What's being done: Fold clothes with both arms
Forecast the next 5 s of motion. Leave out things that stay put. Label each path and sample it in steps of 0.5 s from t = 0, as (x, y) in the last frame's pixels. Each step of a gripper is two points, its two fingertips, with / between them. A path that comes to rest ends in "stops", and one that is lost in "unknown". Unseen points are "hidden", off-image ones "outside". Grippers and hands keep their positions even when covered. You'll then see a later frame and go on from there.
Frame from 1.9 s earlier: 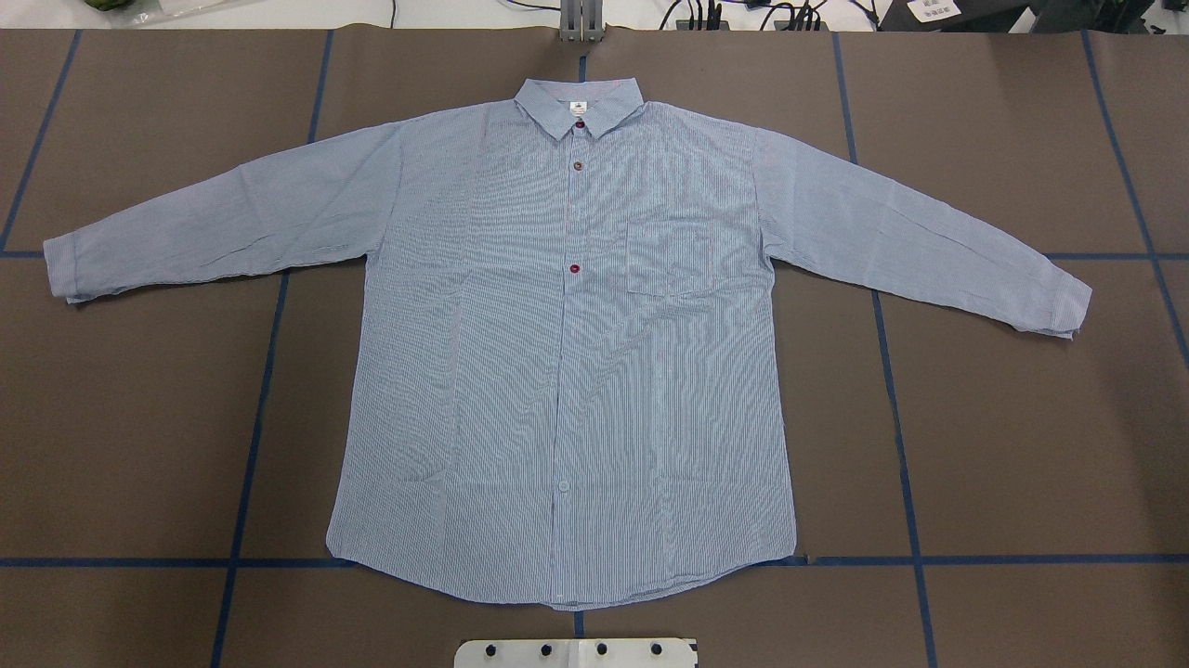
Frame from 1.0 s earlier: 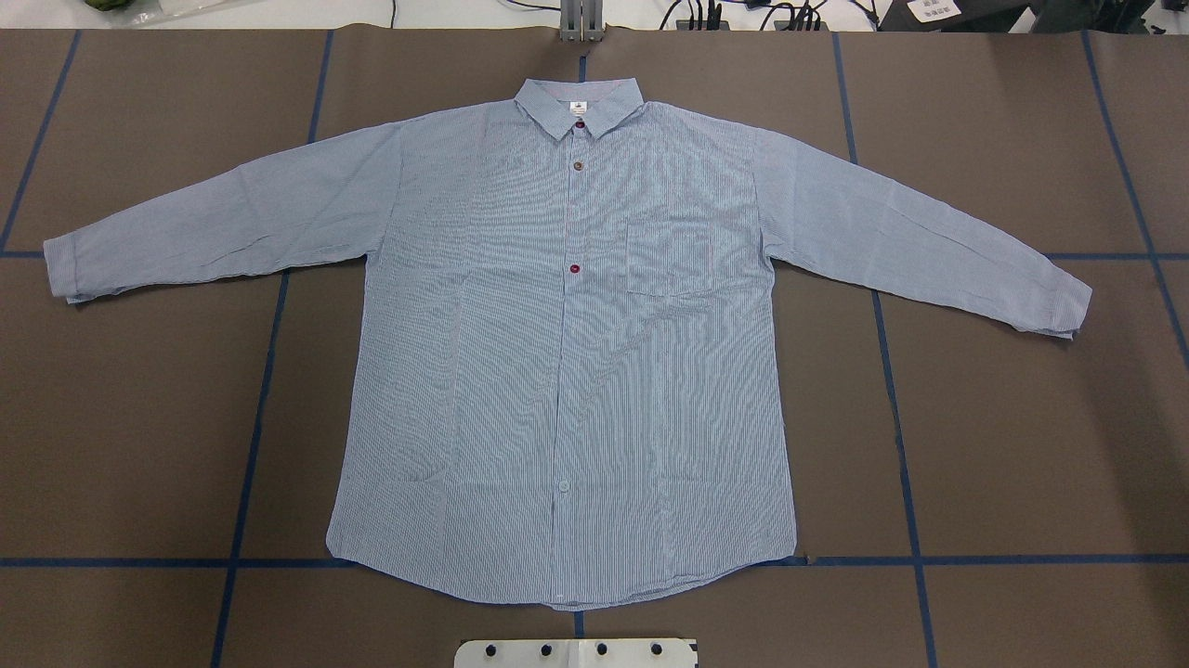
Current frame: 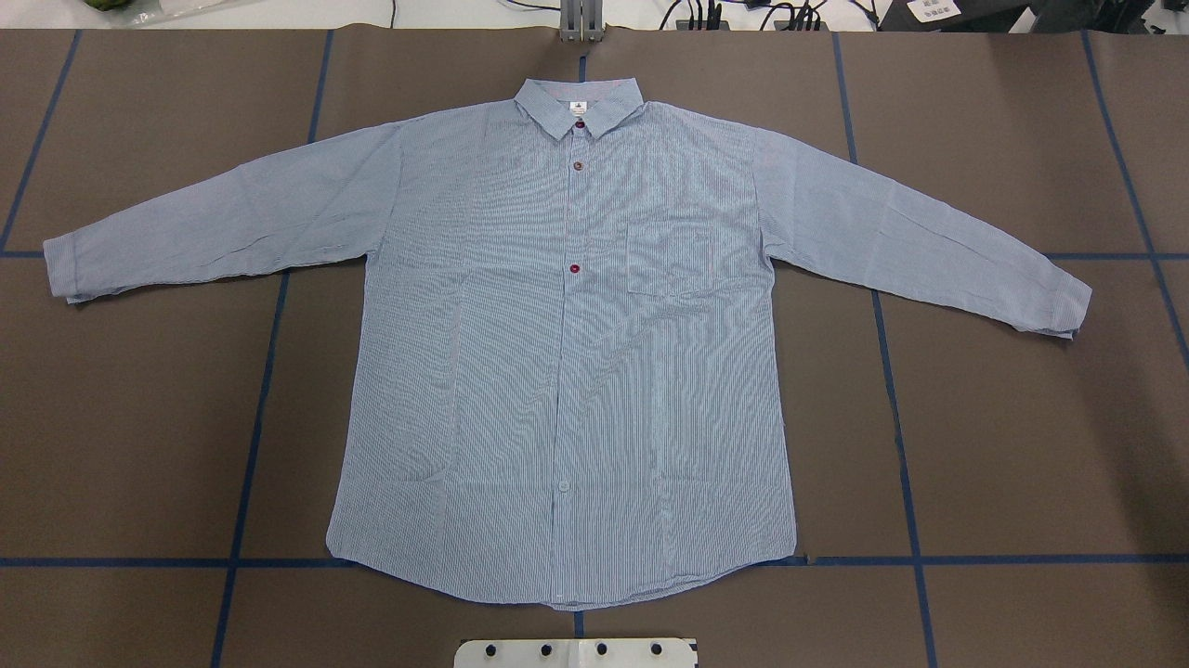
light blue striped shirt: (567, 330) (567, 330) (567, 330) (567, 330) (567, 330) (566, 330) (565, 330) (562, 331) (546, 334) (534, 338) (529, 340)
robot's right gripper: outside (1163, 258)/outside (1084, 287)/(1140, 303) (1063, 308)/(1110, 322) (1048, 314)/(1088, 325) (1053, 319)/(1070, 323) (1053, 312)/(1054, 312) (976, 242)/(977, 243) (766, 150)/(767, 150) (596, 138)/(596, 138) (490, 179)/(490, 179)

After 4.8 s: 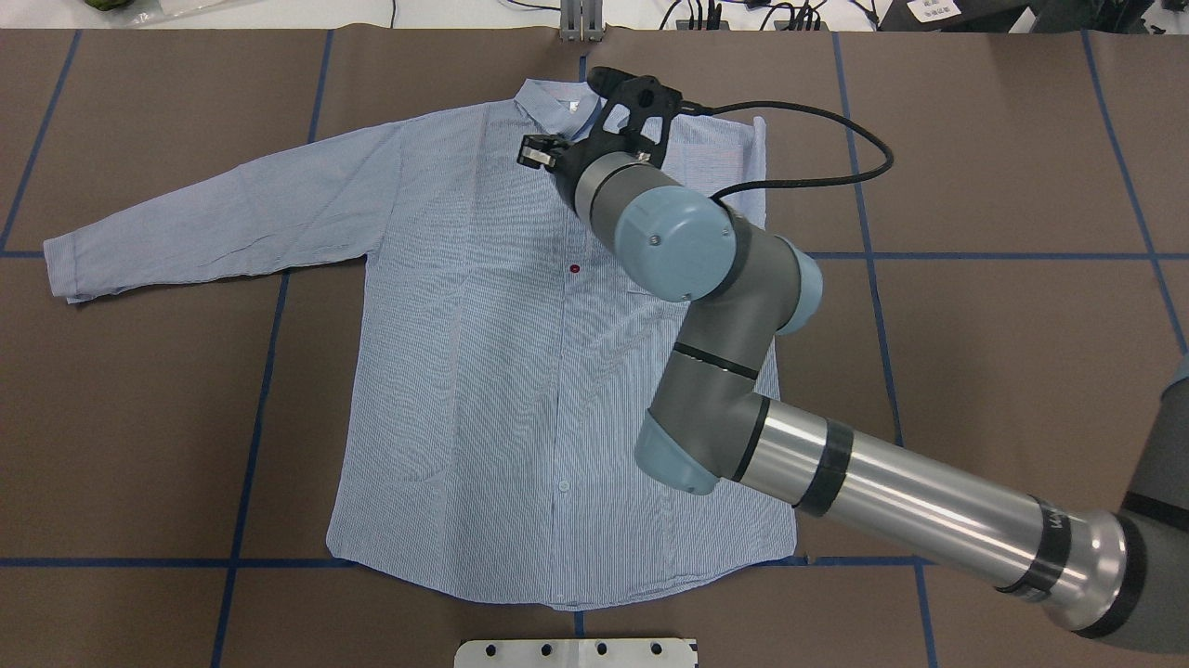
robot's left gripper: outside outside outside outside outside outside outside/(54, 226) (0, 245)/(51, 257) (28, 273)/(66, 280) (46, 282)/(78, 288) (70, 280)/(75, 281)
robot's right gripper: (523, 153)/(524, 153) (478, 213)/(479, 213) (459, 225)/(474, 227) (418, 191)/(482, 207) (497, 92)/(570, 109) (666, 50)/(747, 56) (899, 67)/(979, 58) (949, 86)/(1029, 73) stops

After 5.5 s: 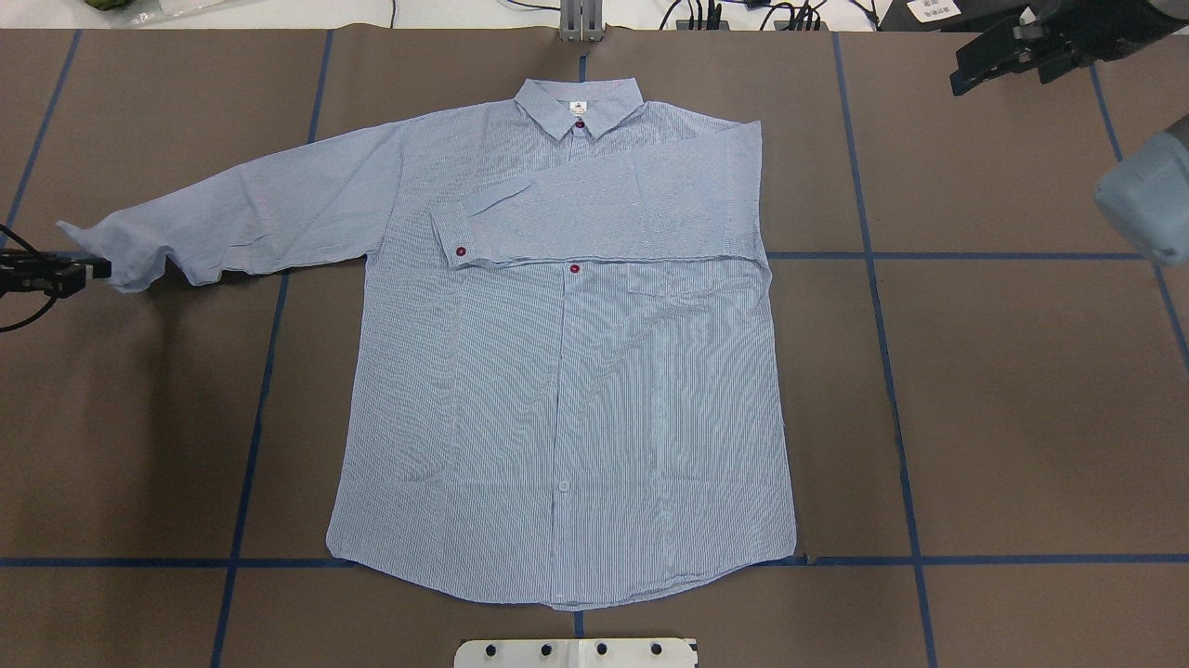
light blue striped shirt: (529, 341) (542, 345) (555, 349) (564, 352) stops
robot's left gripper: (109, 268)/(109, 268) (207, 214)/(207, 214) (433, 181)/(434, 181) (585, 182)/(585, 182) (633, 221)/(633, 221) (662, 278)/(664, 278) (638, 291)/(680, 294) (535, 310)/(601, 324) (408, 357)/(475, 373) (345, 443)/(413, 450) (308, 486)/(376, 494)
robot's right gripper: (955, 87)/(1035, 75) (954, 87)/(1035, 75) (955, 88)/(1036, 76) (955, 88)/(1035, 77) (955, 88)/(1035, 77) (955, 89)/(1036, 77) (929, 103)/(1011, 98) (828, 210)/(910, 216) (803, 359)/(885, 370) (792, 425)/(875, 437) (790, 428)/(872, 440)

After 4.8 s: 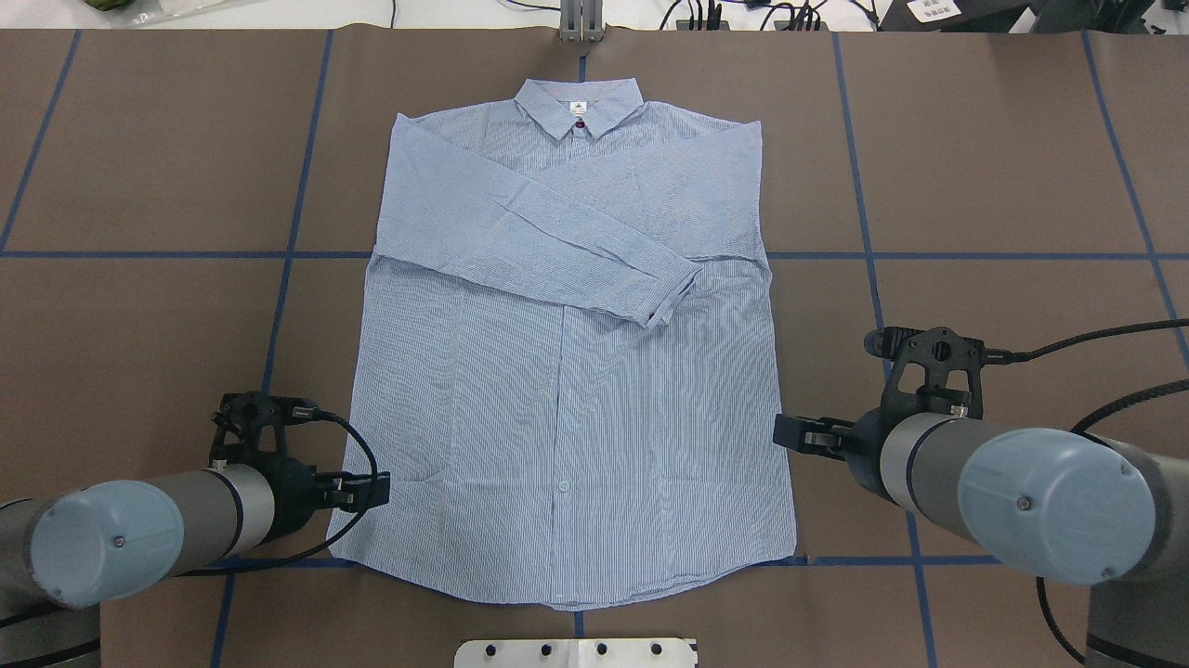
robot's left gripper: (320, 472)/(387, 479) (313, 501)/(372, 508) (329, 517)/(363, 521) (331, 525)/(363, 529) (348, 534)/(348, 534) (352, 531)/(352, 531) (368, 532)/(368, 532) (372, 531)/(373, 531) stops
robot's right gripper: (790, 427)/(873, 439) (789, 430)/(872, 441) (787, 434)/(870, 444) (786, 436)/(869, 447) (786, 438)/(869, 448) (785, 444)/(867, 455) (805, 465)/(881, 476) (809, 504)/(872, 511) (801, 518)/(845, 523) (790, 528)/(827, 533) (777, 539)/(810, 544)

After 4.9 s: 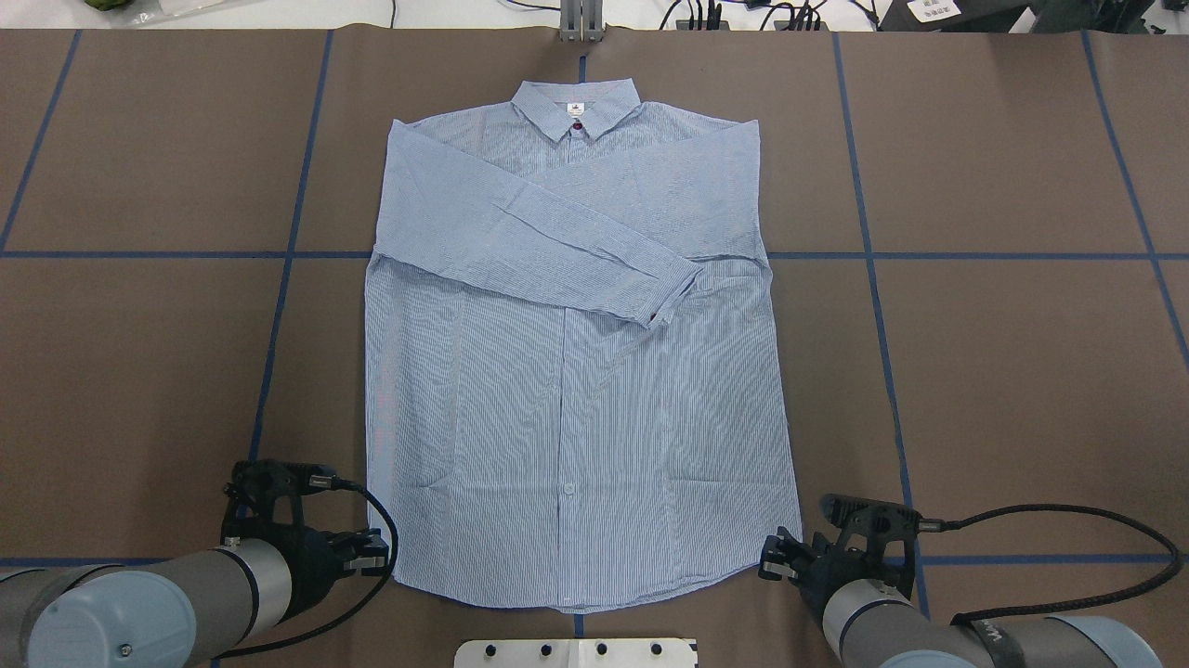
light blue striped shirt: (574, 354) (574, 354) (576, 357) (576, 366) (578, 432) (576, 426) (572, 329) (577, 308) (574, 305) (576, 295) (574, 295)
robot's left gripper: (377, 535)/(377, 535) (377, 536)/(378, 536) (377, 535)/(378, 535) (378, 539)/(379, 539) (324, 584)/(324, 584) (306, 527)/(307, 527) (327, 290)/(327, 290) (358, 188)/(358, 188) (374, 185)/(374, 185) (378, 196)/(378, 196) (389, 192)/(389, 192)
robot's right gripper: (777, 538)/(811, 543) (781, 543)/(807, 547) (800, 550)/(802, 550) (800, 545)/(802, 546) (864, 557)/(866, 557) (878, 465)/(880, 465) (845, 301)/(847, 302) (802, 188)/(803, 189) (772, 166)/(773, 166) (770, 179)/(771, 179) (755, 174)/(756, 174)

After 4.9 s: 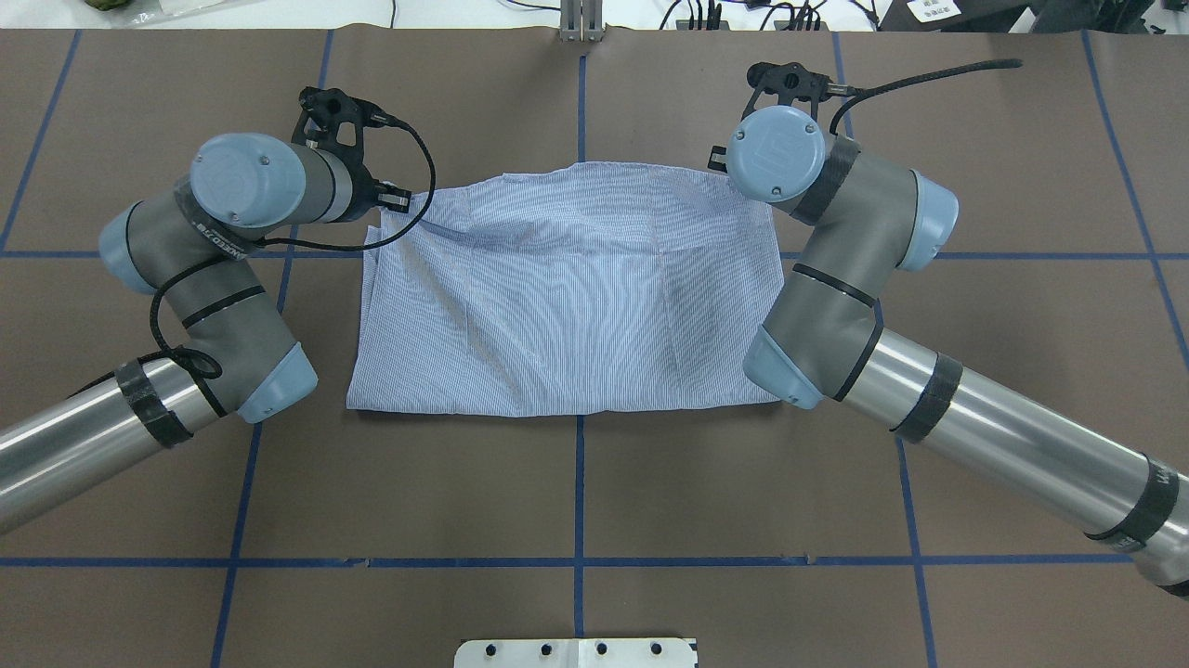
robot's left gripper: (387, 193)/(388, 193) (384, 183)/(410, 192) (336, 203)/(395, 227) (310, 262)/(368, 281) (335, 333)/(386, 344) (365, 365)/(383, 368) (359, 372)/(377, 376) (349, 379)/(364, 382) (359, 383)/(359, 383) (347, 388)/(347, 388) (327, 397)/(327, 397)
robot's right gripper: (757, 175)/(758, 175) (737, 167)/(767, 173) (742, 170)/(809, 183) (747, 175)/(816, 188) (745, 175)/(814, 188) (745, 175)/(814, 189) (745, 177)/(813, 191) stops

